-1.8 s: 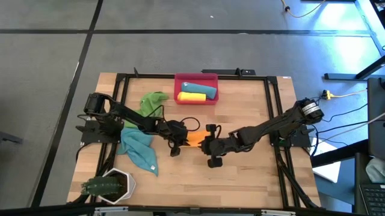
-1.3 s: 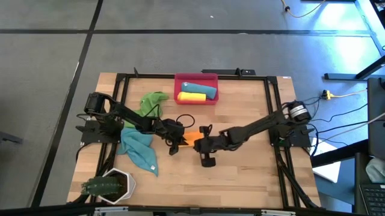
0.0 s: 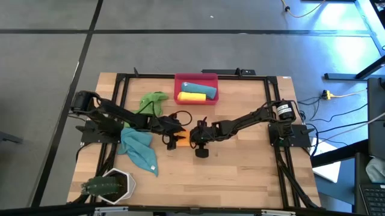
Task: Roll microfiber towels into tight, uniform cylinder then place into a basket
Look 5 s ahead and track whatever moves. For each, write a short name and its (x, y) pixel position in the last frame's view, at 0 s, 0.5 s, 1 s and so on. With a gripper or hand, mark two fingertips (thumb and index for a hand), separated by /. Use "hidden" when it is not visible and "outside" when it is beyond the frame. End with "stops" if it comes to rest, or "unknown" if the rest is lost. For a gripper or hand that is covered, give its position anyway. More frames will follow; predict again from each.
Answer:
robot's left gripper: (186, 132)/(186, 138) (191, 142)/(190, 148) (191, 138)/(189, 144) (189, 136)/(187, 140) (188, 137)/(188, 137) (188, 140)/(188, 140) (188, 145)/(188, 145) stops
robot's right gripper: (193, 142)/(193, 142) (193, 139)/(193, 139) (193, 138)/(193, 137) (194, 137)/(194, 137) (194, 136)/(194, 135) (200, 126)/(200, 125) (202, 134)/(202, 133) (202, 142)/(202, 140) (199, 146)/(199, 145) (199, 150)/(198, 146) (200, 150)/(199, 143)

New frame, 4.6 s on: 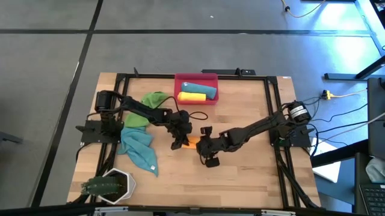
robot's left gripper: (189, 145)/(189, 145) (189, 144)/(189, 144) (189, 144)/(189, 144) (189, 143)/(189, 143) (189, 143)/(189, 143) (189, 143)/(189, 143) (188, 143)/(188, 143) (188, 143)/(188, 143) (188, 143)/(188, 143) (189, 142)/(189, 143) (191, 130)/(190, 136)
robot's right gripper: (198, 153)/(197, 146) (200, 148)/(199, 141) (199, 147)/(198, 140) (197, 146)/(196, 139) (204, 144)/(203, 137) (204, 143)/(203, 136) (202, 144)/(201, 137) (204, 145)/(202, 133) (206, 144)/(204, 134) (206, 142)/(205, 139) (206, 141)/(205, 140)

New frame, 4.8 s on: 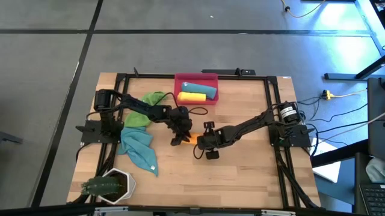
orange microfiber towel: (192, 139) (192, 138) (192, 138) (192, 137) (193, 133) (195, 100) (195, 86) (195, 83) (194, 81) stops
hand on the left: outside outside outside outside outside outside (150, 213)/(155, 207) (150, 208)/(155, 201) (150, 204)/(156, 195) outside outside
robot's left gripper: (191, 138)/(189, 142) (188, 128)/(186, 135) (184, 131)/(181, 141) (181, 133)/(178, 141) (182, 132)/(182, 132) (183, 98)/(183, 98) (183, 85)/(183, 85) (183, 79)/(183, 79) (182, 78)/(182, 78) (183, 82)/(184, 83) (180, 77)/(181, 81)
robot's right gripper: (205, 141)/(205, 140) (206, 141)/(206, 140) (205, 141)/(205, 140) (205, 141)/(205, 140) (208, 139)/(208, 138) (210, 100)/(210, 99) (209, 87)/(210, 87) (209, 81)/(209, 80) (208, 83)/(208, 82) (208, 85)/(209, 84) (210, 88)/(213, 81)

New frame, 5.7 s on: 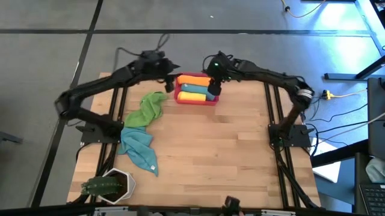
robot's left gripper: (179, 67)/(181, 74) (171, 102)/(170, 109) (161, 111)/(160, 118) (157, 105)/(157, 112) (142, 96)/(142, 104) (138, 92)/(140, 98) stops
robot's right gripper: (210, 82)/(212, 75) (210, 111)/(210, 105) (215, 121)/(215, 116) (214, 118)/(215, 112) (221, 112)/(222, 106) (226, 113)/(226, 106) (229, 112)/(229, 106) (222, 113)/(222, 107) (203, 115)/(204, 109) (175, 126)/(175, 120) (165, 139)/(163, 133)

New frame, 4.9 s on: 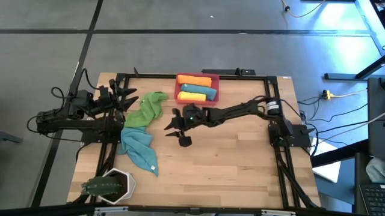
green microfiber towel: (146, 110) (146, 110) (146, 110) (146, 110) (146, 110) (146, 110) (146, 110) (146, 110) (149, 108) (157, 110) (166, 112)
robot's left gripper: (138, 90)/(139, 97) (138, 90)/(139, 97) (137, 90)/(139, 97) (150, 92)/(152, 100) (148, 96)/(152, 100) (155, 99)/(159, 103) (149, 98)/(154, 102) (148, 97)/(152, 101) (154, 94)/(154, 94) (171, 100)/(171, 100) (172, 101)/(172, 101)
robot's right gripper: (166, 136)/(165, 131) (164, 144)/(162, 139) (179, 136)/(178, 131) (201, 122)/(202, 117) (203, 120)/(204, 115) (203, 118)/(204, 112) (203, 118)/(204, 112) (203, 118)/(204, 112) (203, 118)/(204, 112) (203, 119)/(204, 113) (199, 123)/(199, 117)

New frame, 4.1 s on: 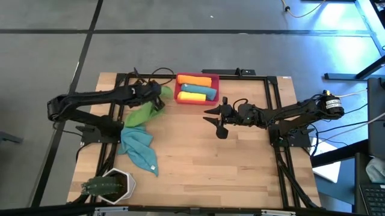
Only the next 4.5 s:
green microfiber towel: (149, 107) (159, 110) (168, 113) (177, 116) (177, 115) (177, 115) (177, 115) (177, 115) (177, 115) (178, 118)
robot's left gripper: (157, 92)/(157, 92) (172, 102)/(172, 102) (172, 100)/(172, 100) (174, 100)/(174, 100) (174, 100)/(174, 100) (174, 100)/(174, 100) (174, 100)/(174, 100) (174, 100)/(174, 100) (174, 100)/(174, 100) (174, 103)/(175, 104)
robot's right gripper: (203, 118)/(204, 112) (203, 119)/(204, 113) (198, 125)/(198, 119) (183, 133)/(183, 127) (181, 130)/(183, 124) (184, 123)/(186, 117) (183, 122)/(186, 117) (183, 120)/(185, 117) (183, 121)/(183, 121) (189, 122)/(189, 122)

